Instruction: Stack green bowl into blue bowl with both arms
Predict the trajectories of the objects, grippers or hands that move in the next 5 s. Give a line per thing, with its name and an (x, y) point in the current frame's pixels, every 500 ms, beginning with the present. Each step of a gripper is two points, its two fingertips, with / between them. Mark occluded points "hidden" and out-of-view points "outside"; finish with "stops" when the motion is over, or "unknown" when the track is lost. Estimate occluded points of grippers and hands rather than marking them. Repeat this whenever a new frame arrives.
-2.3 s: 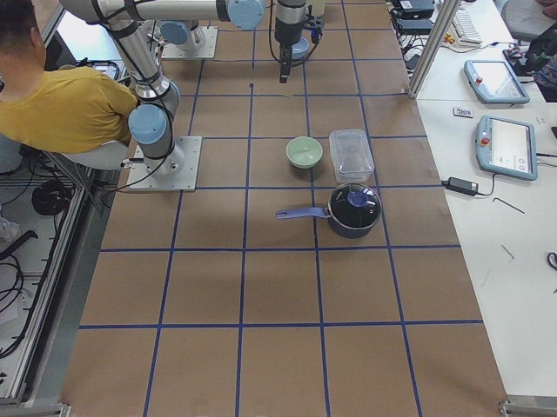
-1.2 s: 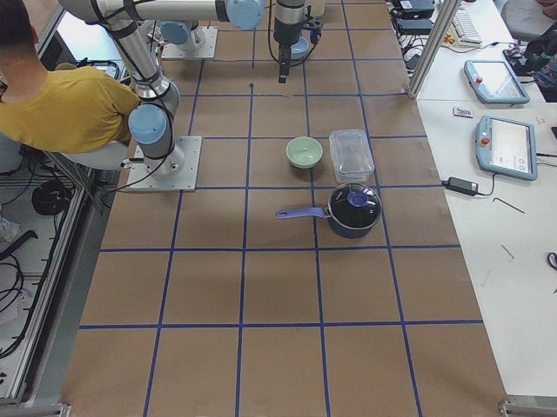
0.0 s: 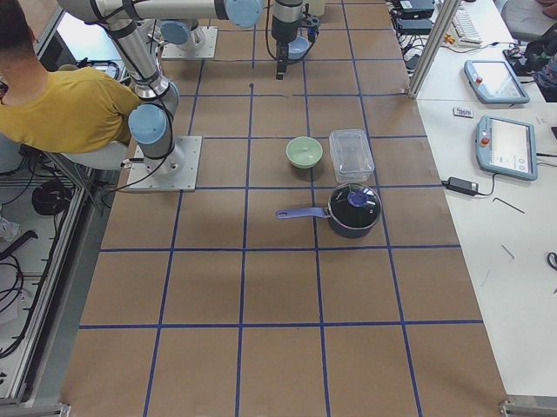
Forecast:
blue bowl: (294, 48) (294, 48) (294, 48) (294, 48) (294, 48) (294, 48) (294, 48) (294, 48) (294, 52) (294, 61) (293, 70)
right gripper: (279, 79)/(281, 75) (279, 79)/(280, 75) (279, 79)/(281, 75) (280, 80)/(281, 75) (284, 83)/(286, 79) (301, 97)/(303, 92) (310, 115)/(312, 109) (312, 135)/(314, 130) (311, 145)/(314, 140) (309, 145)/(311, 141) (306, 145)/(308, 142)
left gripper: outside outside outside outside outside outside outside outside (296, 47)/(296, 43) (296, 55)/(296, 51) (295, 63)/(295, 59)

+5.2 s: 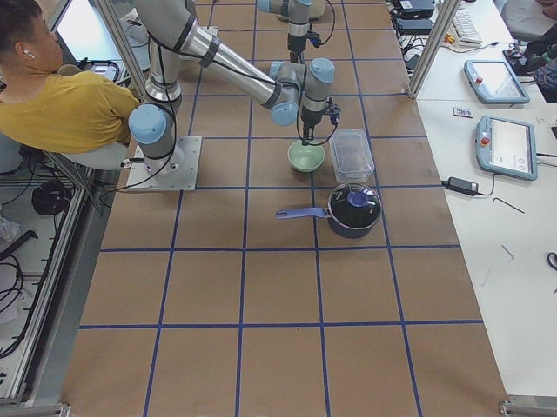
green bowl: (306, 155) (311, 146) (316, 136) (312, 118) (308, 100) (304, 87) (300, 76) (297, 76) (296, 78) (295, 81) (295, 83)
blue bowl: (293, 73) (294, 81) (294, 88) stops
right gripper: (305, 145)/(307, 142) (311, 135)/(312, 133) (316, 125)/(318, 123) (313, 108)/(314, 105) (310, 90)/(311, 87) (306, 78)/(307, 75) (302, 68)/(303, 65) (300, 68)/(301, 65) (302, 70)/(303, 67) (309, 74)/(310, 71) (313, 78)/(314, 74)
left gripper: (295, 66)/(295, 63) (295, 73)/(295, 69) (295, 80)/(295, 75) outside outside outside outside outside outside outside outside

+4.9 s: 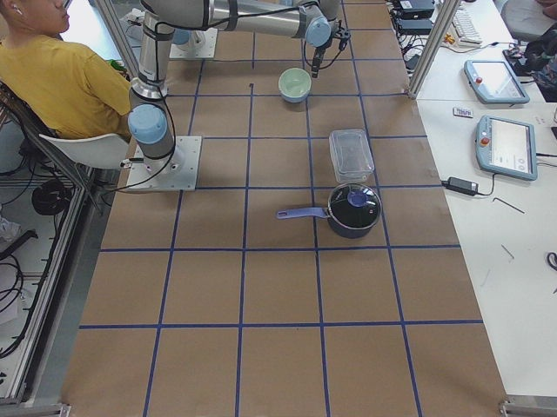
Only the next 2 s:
right gripper: (314, 77)/(315, 73) (310, 81)/(311, 76) (306, 85)/(307, 80) stops

